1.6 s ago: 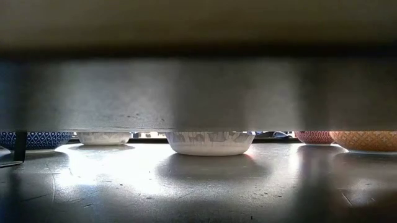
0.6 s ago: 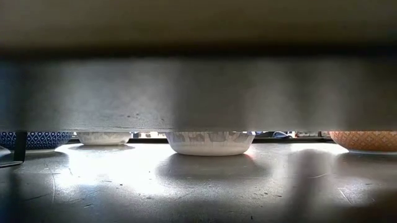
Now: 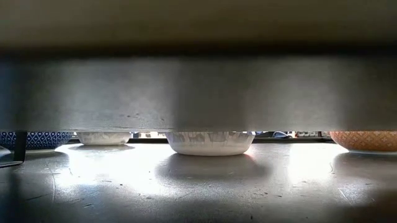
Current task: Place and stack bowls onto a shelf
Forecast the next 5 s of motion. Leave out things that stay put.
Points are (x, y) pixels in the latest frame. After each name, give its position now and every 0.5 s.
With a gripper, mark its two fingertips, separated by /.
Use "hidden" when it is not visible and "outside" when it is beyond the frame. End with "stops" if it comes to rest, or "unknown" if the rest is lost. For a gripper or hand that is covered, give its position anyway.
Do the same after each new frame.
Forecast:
shelf with black metal legs: (198, 81) (198, 81) (198, 81) (200, 79) (205, 72) (208, 69) stops

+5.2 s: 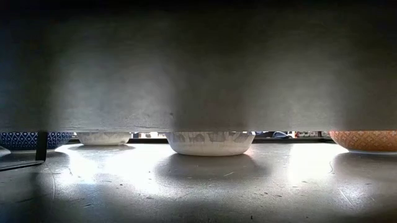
orange patterned bowl: (371, 133) (371, 133) (371, 133) (371, 133) (371, 133) (371, 133) (371, 133) (371, 133) (359, 131) hidden hidden
black robot gripper: outside outside outside outside outside outside (344, 127)/(367, 121) (345, 133)/(354, 126) (332, 125)/(341, 120) outside outside

